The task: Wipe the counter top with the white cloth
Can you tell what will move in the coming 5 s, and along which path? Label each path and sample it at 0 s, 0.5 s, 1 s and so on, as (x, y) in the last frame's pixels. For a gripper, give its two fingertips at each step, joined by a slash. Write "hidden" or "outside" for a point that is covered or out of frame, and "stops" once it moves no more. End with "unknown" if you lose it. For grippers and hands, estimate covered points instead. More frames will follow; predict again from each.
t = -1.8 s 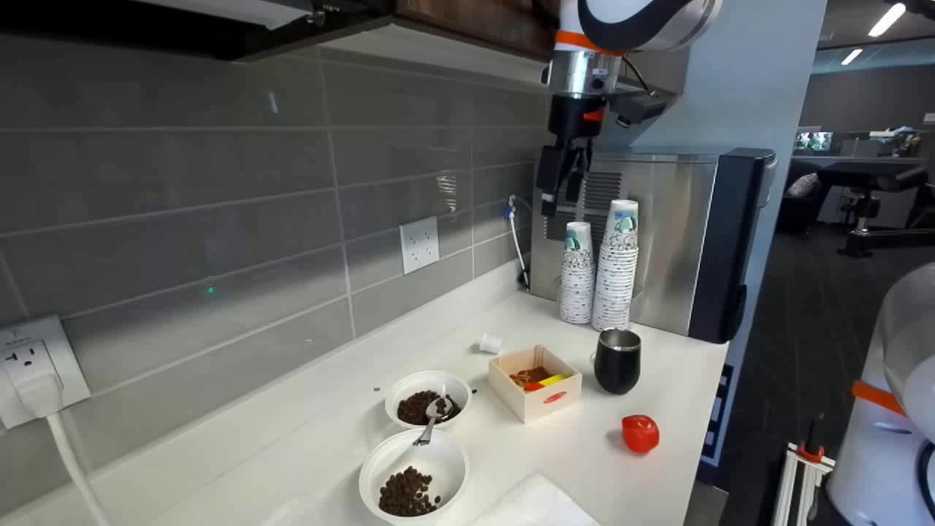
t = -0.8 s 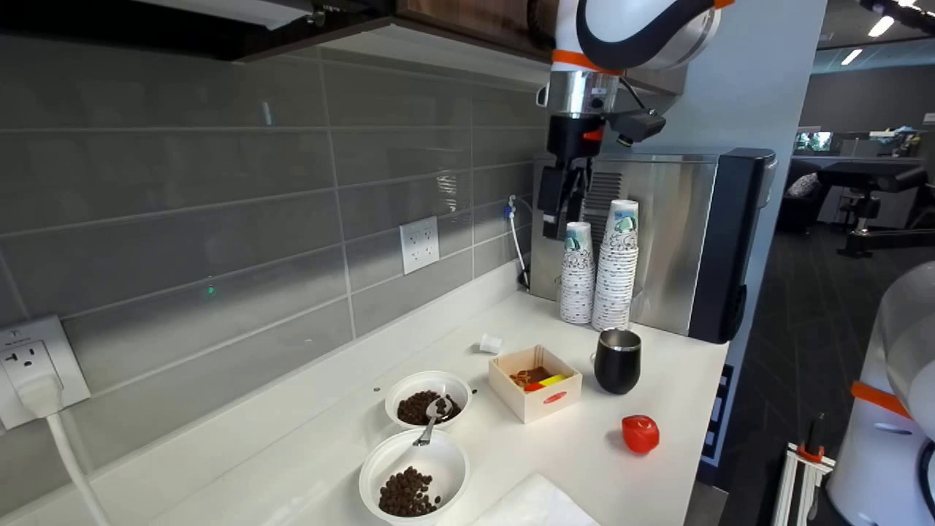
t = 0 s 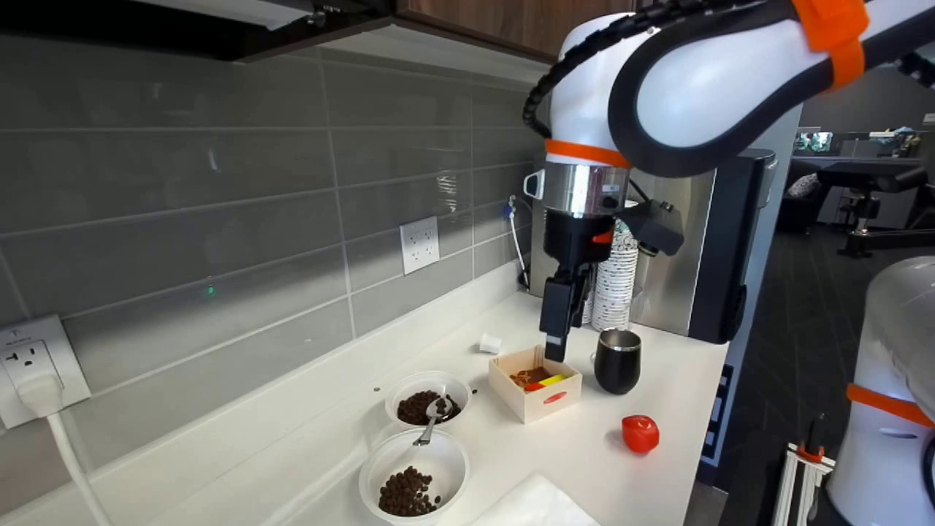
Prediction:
white cloth: (532, 514) (532, 514) (532, 514) (532, 514) hidden hidden (482, 525) hidden hidden (441, 523) (446, 523)
gripper: (573, 325)/(556, 357) (519, 390)/(488, 432) (514, 472)/outside (521, 515)/outside outside outside outside outside outside outside outside

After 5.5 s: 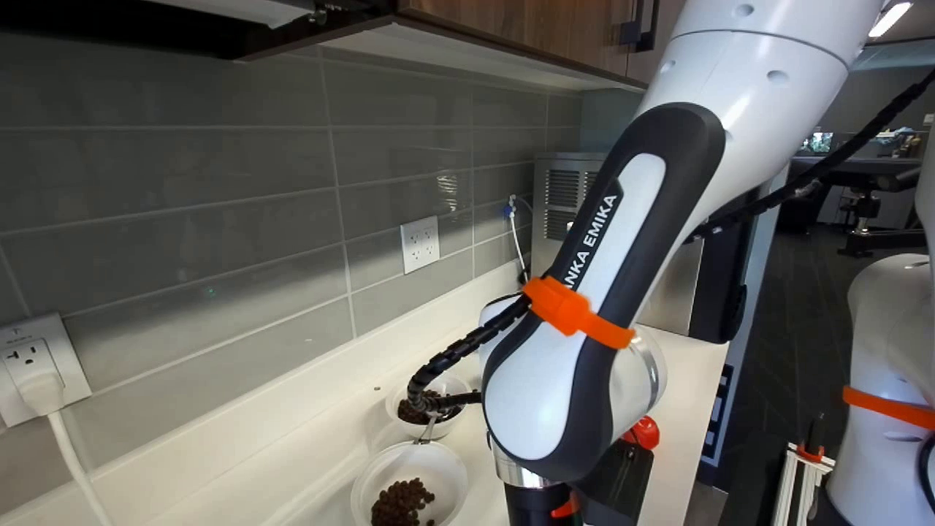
white cloth: hidden hidden (495, 525) (492, 524) (475, 523) (450, 522) hidden (503, 501) (508, 502) (516, 507) (523, 522)
white bowl of coffee beans: (409, 489) (405, 488) (401, 487) (397, 485) (381, 480) (357, 477) (365, 482) stops
gripper: outside outside outside outside outside outside outside outside (524, 480)/(524, 480) (541, 509)/(541, 509) outside

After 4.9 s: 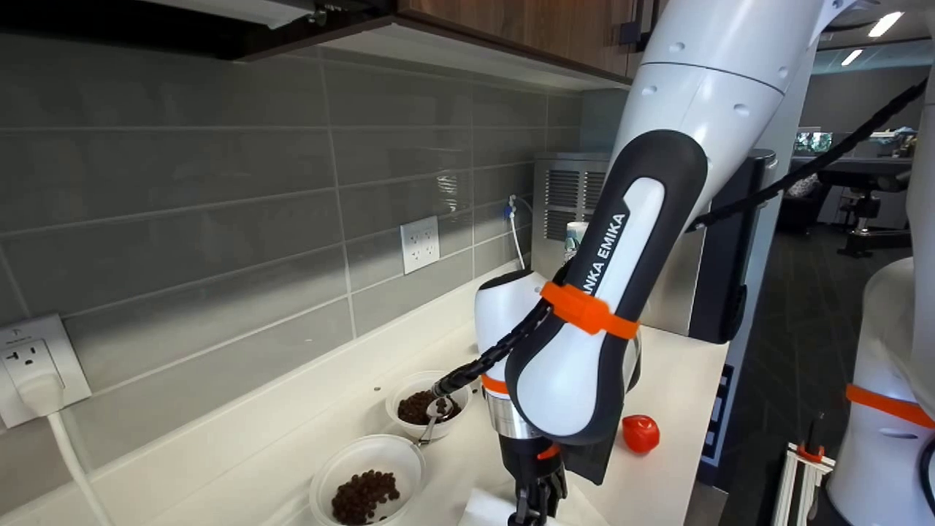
white cloth: (519, 522) (535, 523) (535, 507) (528, 510) (531, 518) (539, 521) (548, 523) (554, 522) (546, 518) (563, 525) (592, 525)
gripper: outside outside (552, 507)/(552, 507) (534, 517)/(534, 517) outside (546, 501)/(546, 501) outside outside (550, 522)/(550, 522) outside outside

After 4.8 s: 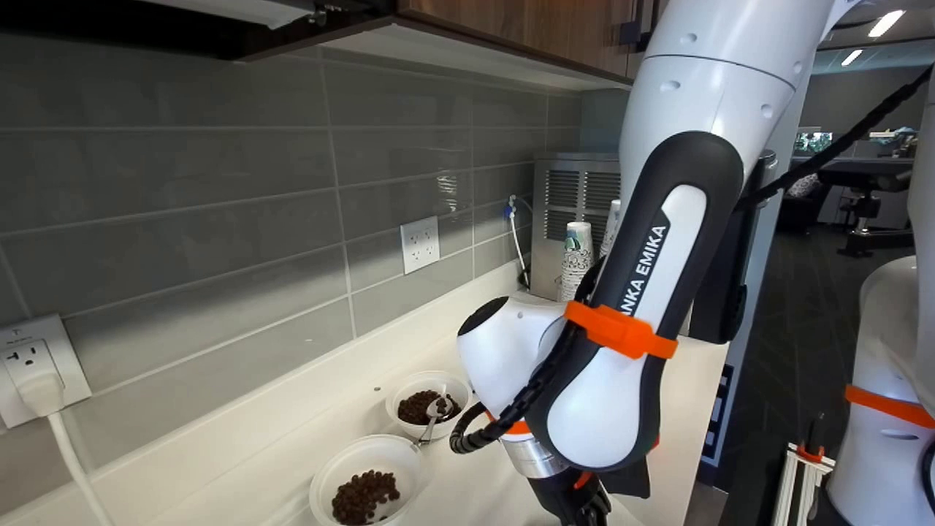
white cloth: (592, 525) hidden hidden hidden (504, 525) hidden hidden (498, 520) (473, 525) (438, 525) hidden

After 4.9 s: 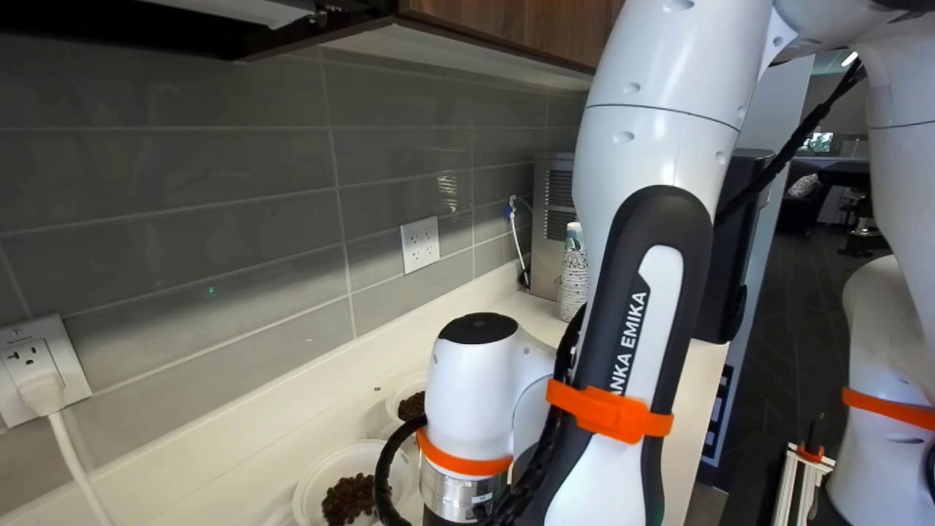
white cloth: hidden (431, 525) (445, 516) hidden (494, 519) (476, 523) (482, 521) (503, 515) (524, 513) (543, 517) (561, 521)
gripper: outside outside (469, 519)/(469, 519) outside outside outside outside (520, 519)/(520, 519) outside outside outside

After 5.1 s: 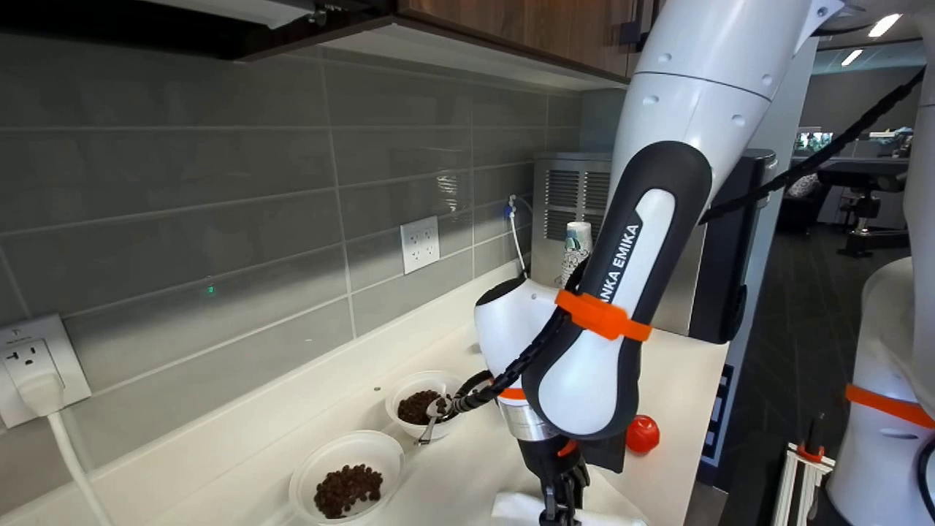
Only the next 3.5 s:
white cloth: (564, 522) (539, 513) (526, 516) hidden hidden hidden (489, 522) (489, 522)
gripper: outside outside outside outside outside outside outside (464, 509)/outside

